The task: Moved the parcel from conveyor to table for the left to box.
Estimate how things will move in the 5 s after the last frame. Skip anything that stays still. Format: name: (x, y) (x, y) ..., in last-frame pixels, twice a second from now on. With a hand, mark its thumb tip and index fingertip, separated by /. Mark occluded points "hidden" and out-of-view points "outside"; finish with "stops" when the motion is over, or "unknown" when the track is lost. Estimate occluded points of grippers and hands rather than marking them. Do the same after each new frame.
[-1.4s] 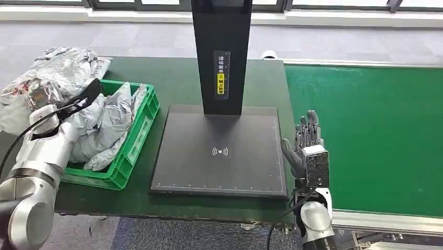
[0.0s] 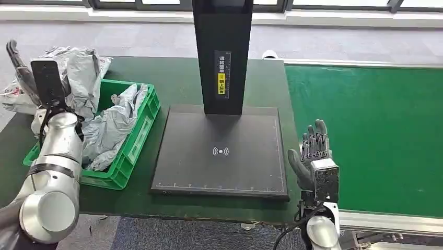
gray plastic parcel: (72, 90) (111, 97) (143, 106) (150, 120) (151, 127) (148, 130) (142, 99) (116, 73) (83, 93) (82, 125) (86, 121)
left robot hand: (69, 82)/(12, 43) (129, 82)/(86, 45) (175, 87)/(146, 54) (169, 111)/(152, 94) (165, 131)/(156, 111) (165, 139)/(160, 120) (165, 104)/(151, 84) (143, 72)/(120, 51) (108, 88)/(83, 74) (102, 111)/(75, 106) (94, 81)/(62, 75)
right robot hand: (291, 151)/(319, 121) (292, 144)/(324, 114) (291, 139)/(326, 108) (285, 141)/(316, 108) (282, 143)/(310, 107) (283, 146)/(310, 110) (289, 143)/(316, 109) (291, 138)/(317, 107) (281, 134)/(305, 104) (275, 133)/(296, 103) (278, 136)/(301, 107)

